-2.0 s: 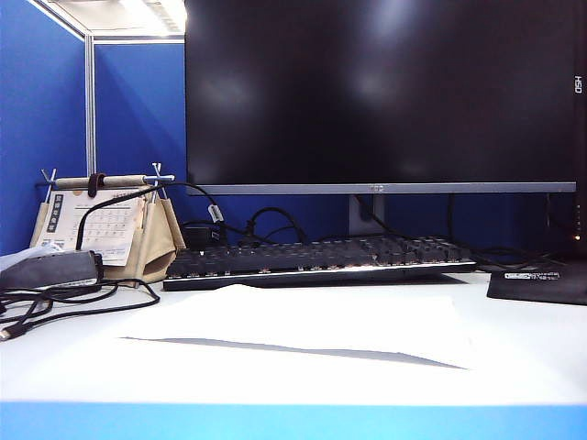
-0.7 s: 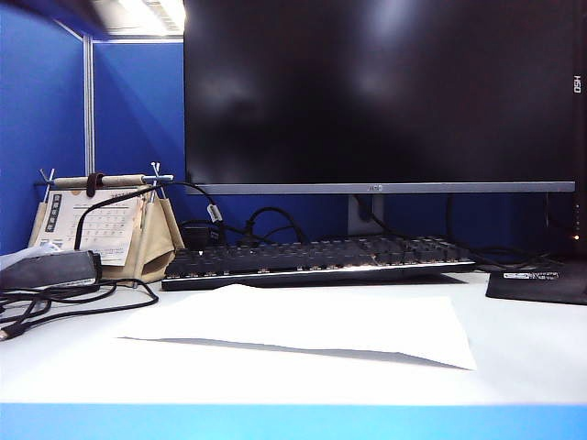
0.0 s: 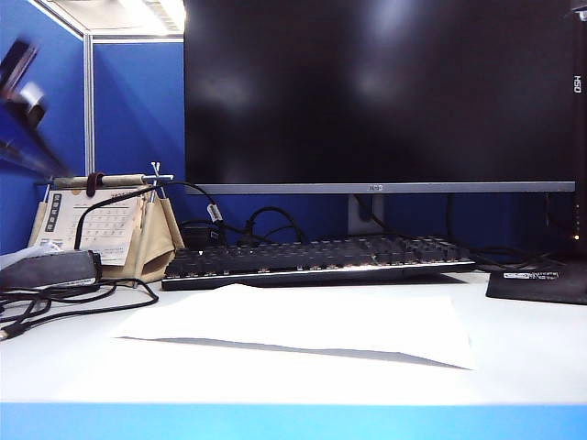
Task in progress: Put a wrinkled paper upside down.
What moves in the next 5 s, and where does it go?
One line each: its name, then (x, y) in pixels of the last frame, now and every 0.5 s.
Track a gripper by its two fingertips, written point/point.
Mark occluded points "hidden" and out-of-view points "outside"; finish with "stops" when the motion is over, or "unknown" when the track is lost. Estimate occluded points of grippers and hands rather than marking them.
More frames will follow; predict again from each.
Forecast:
wrinkled white paper: (307, 321) (307, 321) (307, 321) (307, 321) (307, 321) (307, 321) (308, 321) (326, 321) (361, 319) (389, 308) (362, 247)
robot's left gripper: (79, 188)/(83, 182) (103, 194)/(107, 188) (91, 224)/(101, 213) (87, 304)/(148, 247) (135, 290)/(190, 235) (137, 309)/(192, 253) (143, 319)/(198, 263) (180, 326)/(231, 268) (228, 280)/(247, 244) (256, 258)/(257, 255) (251, 153)/(252, 150)
robot's right gripper: (580, 2)/outside (576, 4)/(585, 11) (577, 11)/(585, 18) (572, 9)/(581, 16) (552, 53)/(561, 63) outside/(535, 21) outside/(531, 23) stops

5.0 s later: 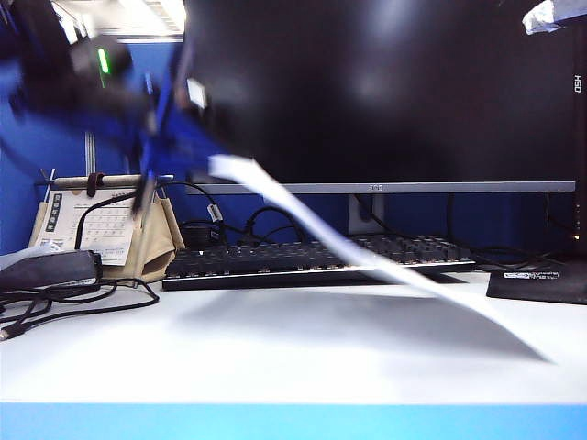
wrinkled white paper: (374, 261) (248, 105) (159, 138) (268, 246) (306, 294) (369, 327) (385, 298) (368, 309) (362, 310) stops
robot's left gripper: (253, 167)/(254, 164) outside (130, 7)/(131, 7) (312, 141)/(314, 141) (384, 233)/(386, 233) (508, 241)/(512, 241) (403, 257)/(406, 257) (418, 262)/(478, 258) (432, 254)/(527, 227) outside outside
robot's right gripper: outside/(529, 22) outside/(532, 13) outside/(530, 6) outside outside outside outside outside outside outside outside

